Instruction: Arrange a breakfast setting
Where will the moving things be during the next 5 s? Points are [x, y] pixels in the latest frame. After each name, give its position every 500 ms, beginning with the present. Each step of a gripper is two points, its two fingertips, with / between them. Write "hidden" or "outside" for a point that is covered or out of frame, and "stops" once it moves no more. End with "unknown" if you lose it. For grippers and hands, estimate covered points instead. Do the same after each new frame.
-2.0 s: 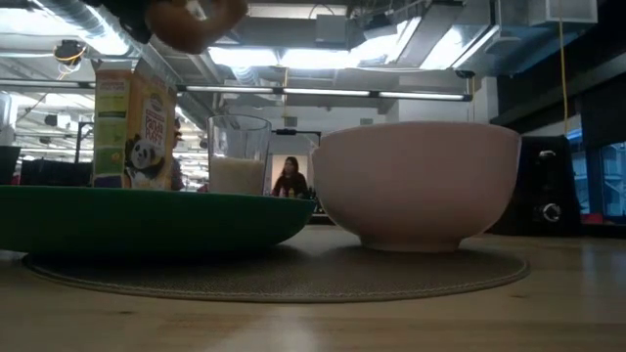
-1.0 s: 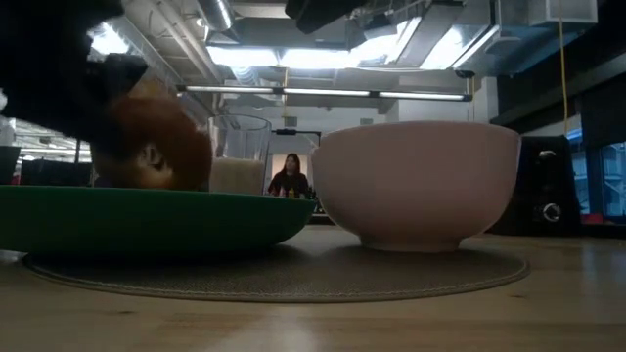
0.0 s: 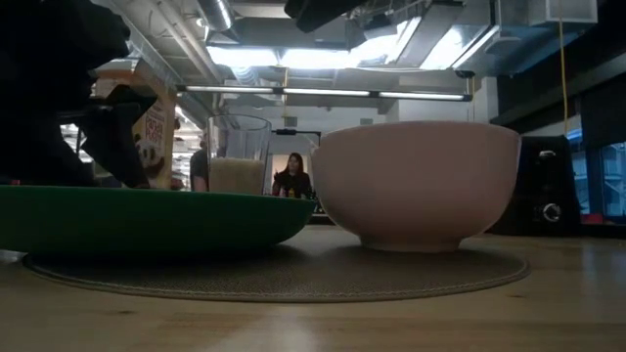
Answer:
robot's left gripper: [147, 190]/[111, 206] [132, 110]/[74, 106] [132, 27]/[82, 1] [157, 19]/outside [199, 37]/[187, 19] [224, 42]/[216, 24] [241, 40]/[237, 23] [253, 23]/outside outside outside outside
robot's right gripper: [297, 24]/[291, 11] [299, 26]/[290, 12] [362, 16]/[346, 2] [418, 18]/[405, 8] [457, 31]/[446, 25] [457, 17]/[443, 17] [441, 13]/[433, 6] outside outside outside outside

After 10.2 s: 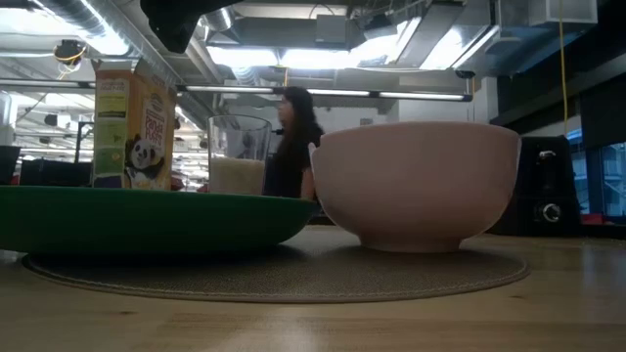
red apple: hidden [575, 16] [480, 44] [384, 72] [333, 83] [319, 92] [316, 130] [323, 172] [324, 190] [322, 203] [322, 205]
robot's right gripper: outside outside [429, 48]/[396, 62] [362, 70]/[347, 77] [333, 73]/[327, 81] [312, 73]/[307, 81] [313, 120]/[307, 125] [319, 164]/[310, 165] [321, 183]/[312, 182] [323, 199]/[314, 196] [317, 198]/[308, 196]

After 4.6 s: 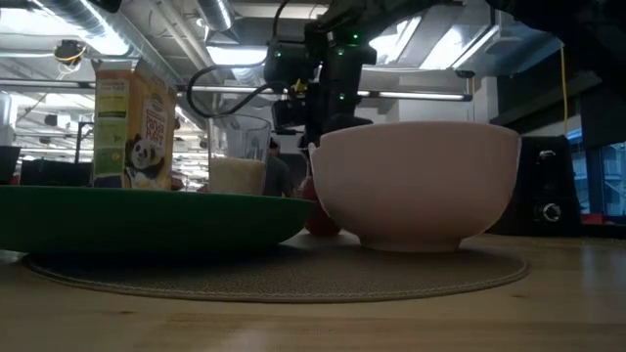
robot's right gripper: [320, 198]/[311, 196] [317, 198]/[308, 196] [318, 201]/[306, 199] [318, 187]/[306, 185] [317, 142]/[306, 144] [334, 84]/[322, 93] [376, 51]/[358, 61] [421, 62]/[412, 67] [415, 82]/[416, 79] [403, 88]/[421, 85] [399, 107]/[423, 102]

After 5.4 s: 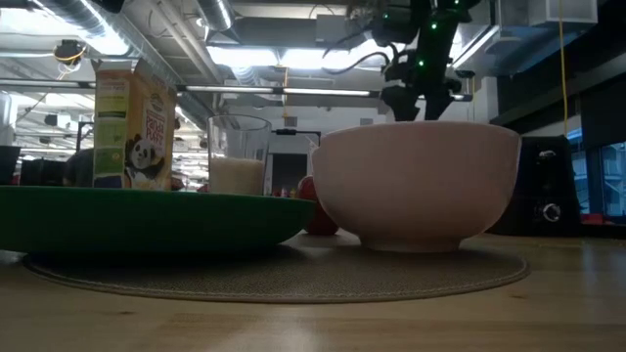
spoon with teal and white handle: hidden hidden hidden hidden hidden hidden [392, 119] [388, 106] [399, 91] [420, 83] [449, 69]
robot's right gripper: [398, 135]/[423, 127] [402, 138]/[419, 132] [406, 136]/[416, 132] [408, 136]/[413, 133] [410, 133]/[411, 133] [401, 125]/[401, 124] [393, 89]/[393, 89] [394, 67]/[394, 67] [410, 48]/[410, 48] [424, 43]/[424, 43] [444, 36]/[444, 36]

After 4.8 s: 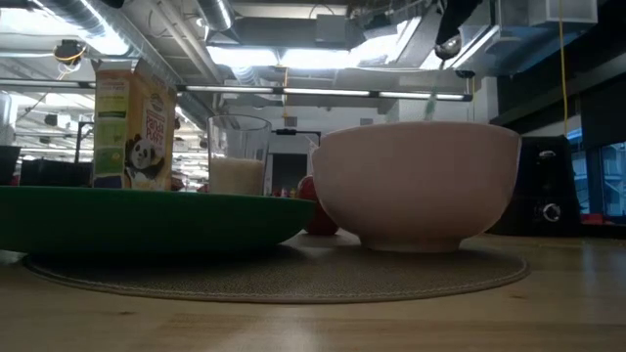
spoon with teal and white handle: [438, 79] [466, 55] [504, 66] [542, 77] [571, 99] [564, 166] [548, 224] [504, 242] [494, 242] [486, 242] [485, 242]
robot's right gripper: [436, 41]/[436, 41] [456, 20]/[456, 20] outside outside [521, 62]/[521, 63] [515, 141]/[515, 141] [486, 184]/[486, 184] [472, 221]/[472, 221] [481, 221]/[480, 221] [477, 225]/[475, 225] [489, 202]/[476, 207]

